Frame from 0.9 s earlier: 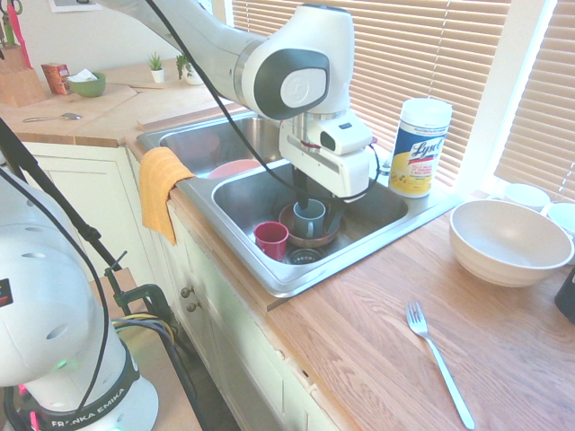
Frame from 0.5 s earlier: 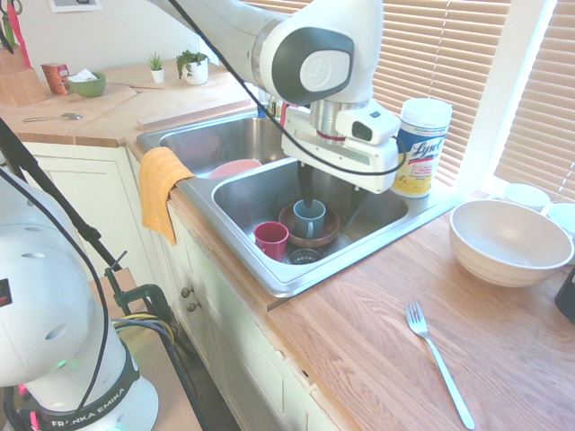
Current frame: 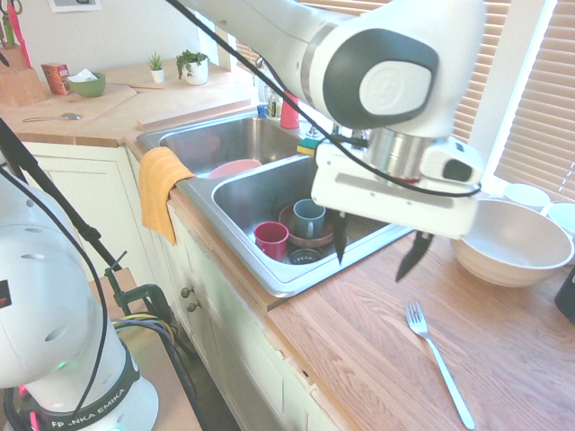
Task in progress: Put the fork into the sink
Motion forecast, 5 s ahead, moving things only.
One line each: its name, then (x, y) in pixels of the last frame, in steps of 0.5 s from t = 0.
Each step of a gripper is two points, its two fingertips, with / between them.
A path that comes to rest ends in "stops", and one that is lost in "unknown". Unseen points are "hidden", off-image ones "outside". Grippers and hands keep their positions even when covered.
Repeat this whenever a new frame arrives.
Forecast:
silver fork: (440, 364) (440, 364) (440, 364) (441, 364) (442, 365) (438, 354) (414, 255) (342, 197) (321, 216) (320, 243) (324, 253)
gripper: (401, 277)/(348, 263) (467, 332)/(414, 336) (467, 343)/(416, 348) (455, 340)/(414, 343) (449, 349)/(426, 350) (438, 348)/(434, 347) (422, 247)/(422, 247) (341, 189)/(341, 189) (325, 223)/(325, 223) (325, 240)/(325, 240) (326, 256)/(326, 256)

